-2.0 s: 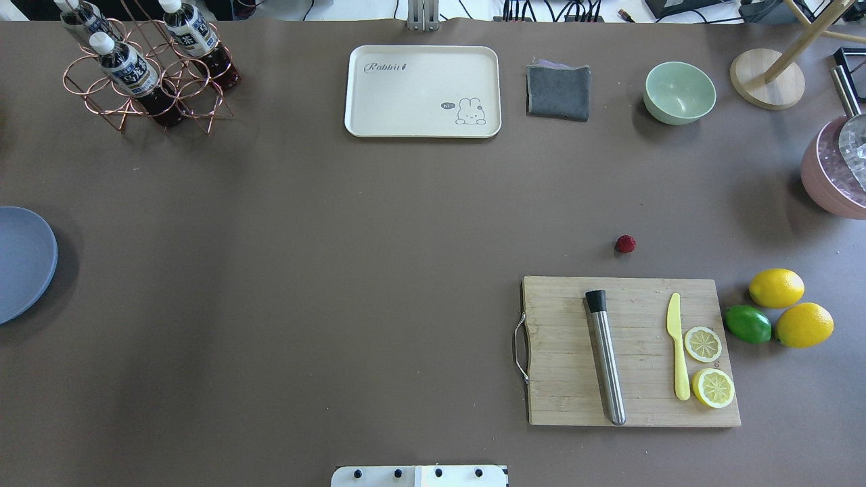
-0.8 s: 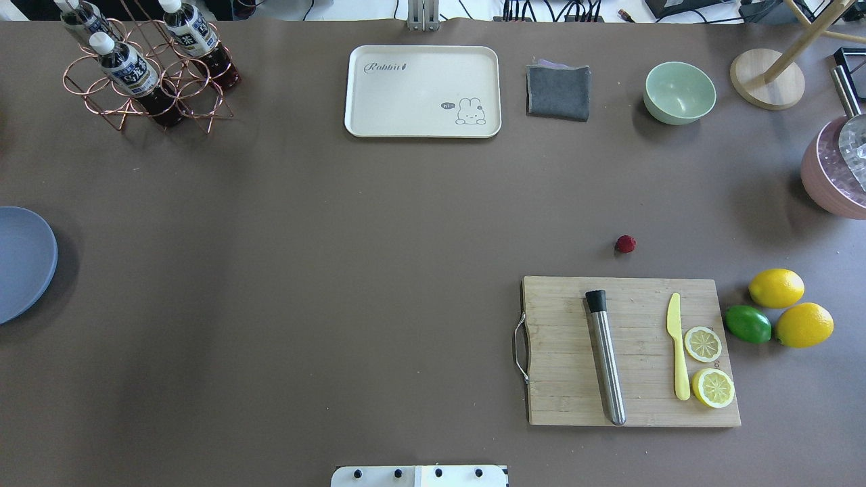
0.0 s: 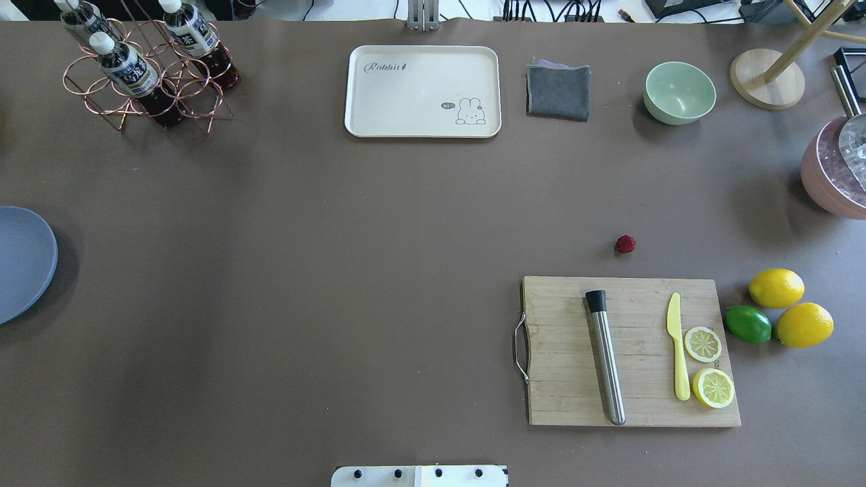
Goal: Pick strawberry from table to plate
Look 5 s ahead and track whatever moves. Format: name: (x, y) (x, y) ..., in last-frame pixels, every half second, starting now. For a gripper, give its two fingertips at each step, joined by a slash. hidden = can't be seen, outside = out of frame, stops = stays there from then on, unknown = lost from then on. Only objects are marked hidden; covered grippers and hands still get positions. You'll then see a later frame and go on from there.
blue plate: (0, 266) (0, 266) (0, 266) (0, 266) (0, 266) (0, 266) (0, 266) (0, 266) (0, 266) (0, 260) (17, 249)
robot's right gripper: outside outside outside outside outside outside outside (863, 189)/outside (863, 190)/outside (860, 188)/outside (857, 185)/outside

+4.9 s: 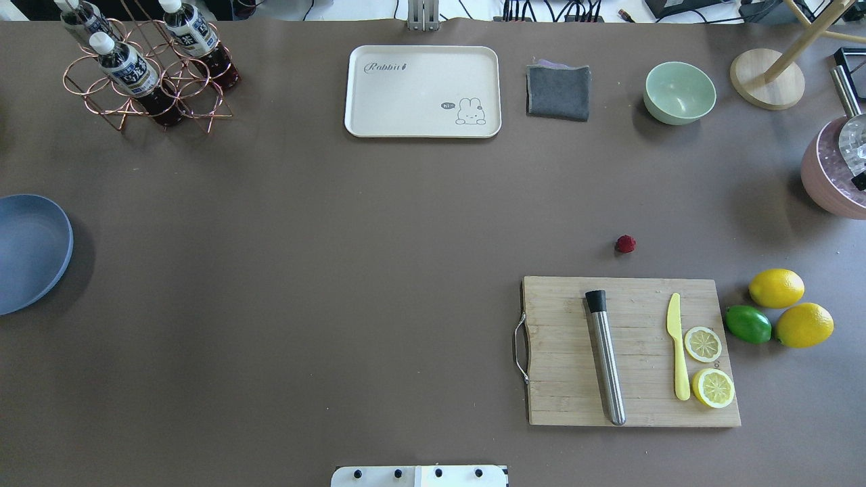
blue plate: (3, 254) (68, 233) (171, 216) (289, 217) (381, 246) (421, 268) (433, 278) (435, 283) stops
red strawberry: (625, 243) (625, 243) (625, 243) (625, 243) (625, 243) (625, 243) (625, 243) (625, 243) (616, 239) (554, 233) (491, 247)
robot's left gripper: outside outside (90, 202)/(91, 202) (227, 227)/(229, 227) (326, 260)/(328, 259) (363, 283)/(365, 283) (369, 291)/(371, 290) (373, 296)/(375, 296) (366, 297)/(381, 293) (324, 272)/(365, 257) (244, 224)/(287, 212)
robot's right gripper: (858, 186)/outside (835, 173)/outside (747, 158)/(793, 149) (654, 179)/(700, 175) (612, 217)/(658, 210) (606, 234)/(651, 226) (602, 246)/(643, 237) (607, 247)/(639, 240) (610, 246)/(625, 242) (552, 224)/(568, 222) (461, 255)/(479, 255)

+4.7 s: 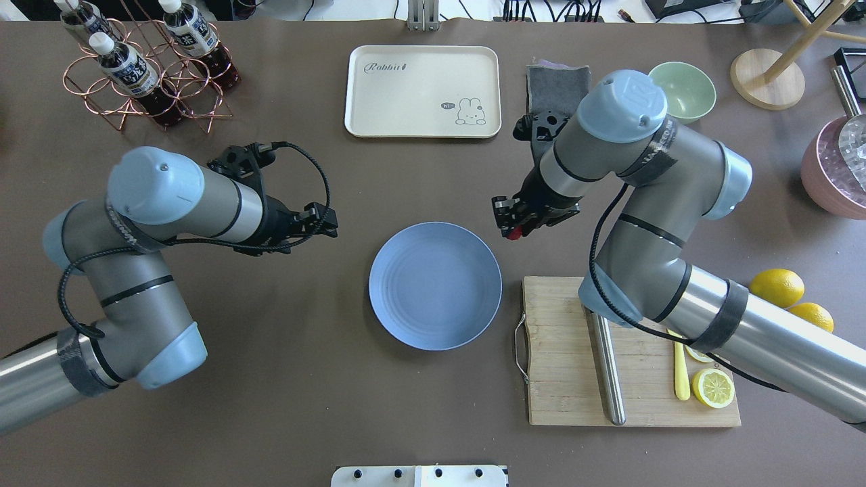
red strawberry: (513, 231) (472, 260) (433, 288) stops
robot's left gripper: (291, 248)/(333, 233) (209, 209)/(252, 198) (190, 203)/(234, 193) (187, 203)/(232, 192) (186, 204)/(231, 193) (142, 202)/(188, 193) outside/(39, 191) outside outside outside outside
robot's right gripper: (505, 233)/(522, 232) (435, 273)/(452, 272) (423, 290)/(440, 289) (425, 292)/(443, 291) (414, 291)/(453, 288) (448, 252)/(498, 252) (625, 195)/(673, 191) outside outside stops

